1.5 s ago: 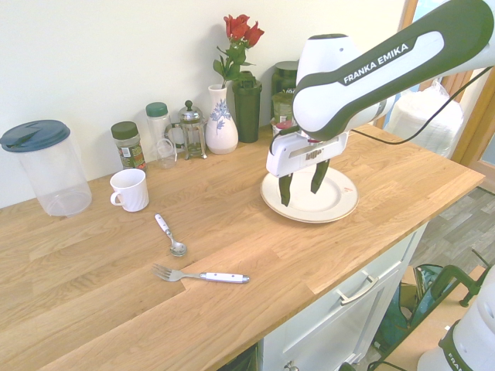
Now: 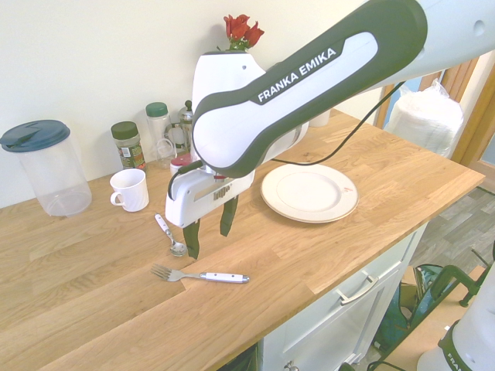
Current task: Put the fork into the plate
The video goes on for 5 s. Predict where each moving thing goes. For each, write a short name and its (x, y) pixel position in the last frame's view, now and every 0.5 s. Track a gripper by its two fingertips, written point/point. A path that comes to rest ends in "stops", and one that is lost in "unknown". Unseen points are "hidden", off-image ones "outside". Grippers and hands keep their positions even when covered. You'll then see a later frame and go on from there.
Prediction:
fork with white handle: (202, 276) (202, 276) (202, 276) (202, 276) (202, 276) (201, 273) (190, 258) (207, 223) (251, 195) (291, 186) (300, 190)
robot gripper: (194, 258)/(224, 235) (205, 275)/(232, 248) (215, 292)/(240, 260) (219, 292)/(238, 266) (222, 291)/(234, 271) (223, 288)/(231, 275) (213, 274)/(219, 265) (228, 239)/(235, 232) (269, 210)/(275, 204) (306, 201)/(313, 195) (315, 204)/(321, 199)

